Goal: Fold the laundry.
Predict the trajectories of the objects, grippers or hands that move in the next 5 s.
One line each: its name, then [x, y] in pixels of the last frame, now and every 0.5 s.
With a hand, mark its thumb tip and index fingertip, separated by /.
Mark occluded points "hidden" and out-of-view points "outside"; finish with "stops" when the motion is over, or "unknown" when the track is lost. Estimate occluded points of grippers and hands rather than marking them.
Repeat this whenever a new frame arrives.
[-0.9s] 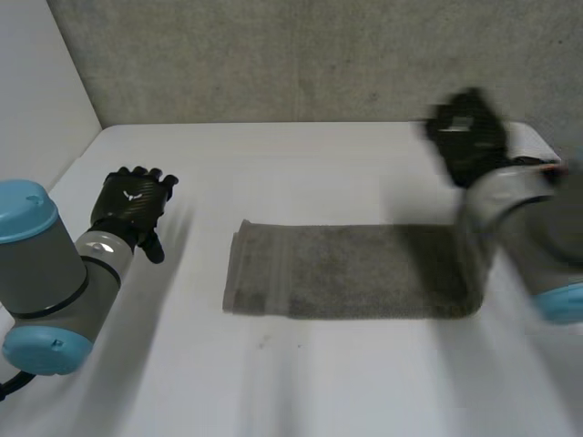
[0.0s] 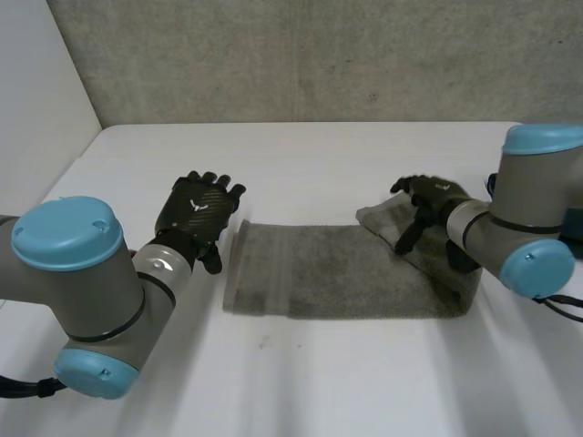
grey towel: [355, 262] [355, 262] [356, 262] [355, 262] [357, 262] [357, 262] [354, 262] [353, 262] [338, 262] [323, 265] [318, 267]
left robot hand: [215, 270]/[241, 188] [214, 276]/[241, 193] [214, 277]/[241, 194] [214, 278]/[241, 196] [200, 266]/[225, 183] [192, 261]/[215, 177] [192, 264]/[215, 181] [193, 266]/[217, 184] [190, 262]/[213, 178] [189, 258]/[212, 174] [227, 267]/[254, 192]
right robot hand: [400, 250]/[393, 190] [384, 229]/[382, 191] [383, 210]/[377, 208] [373, 233]/[367, 195] [316, 222]/[309, 203] [311, 218]/[305, 203] [383, 225]/[381, 188] [369, 230]/[367, 197] [313, 214]/[312, 191] [271, 267]/[254, 215] [345, 310]/[320, 243]

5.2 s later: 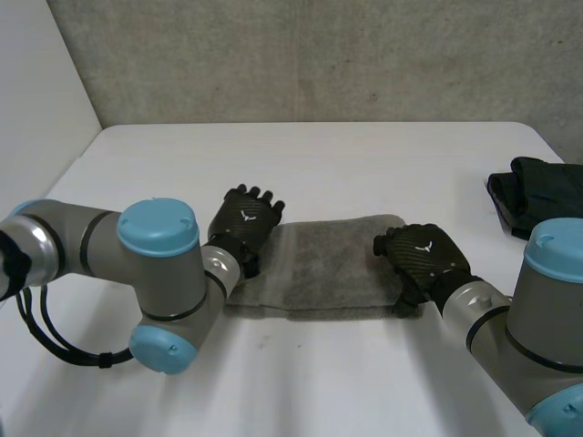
grey towel: [318, 267] [308, 273] [298, 280] [296, 281] [296, 281] [296, 281] [296, 277] [312, 259] [444, 224] [514, 160] [567, 169]
left robot hand: [252, 273]/[281, 204] [234, 254]/[259, 177] [216, 236]/[236, 150] [239, 231]/[269, 141] [273, 229]/[316, 136] [307, 228]/[363, 131] [312, 229]/[368, 132] [310, 230]/[363, 136] [309, 239]/[360, 145] [302, 240]/[351, 148] [297, 242]/[342, 151]
right robot hand: [401, 311]/[378, 249] [341, 329]/[305, 272] [282, 346]/[231, 294] [285, 349]/[236, 291] [305, 348]/[261, 282] [325, 348]/[286, 272] [323, 321]/[297, 271] [334, 291]/[311, 249] [462, 241]/[441, 204] [487, 165]/[470, 128] outside

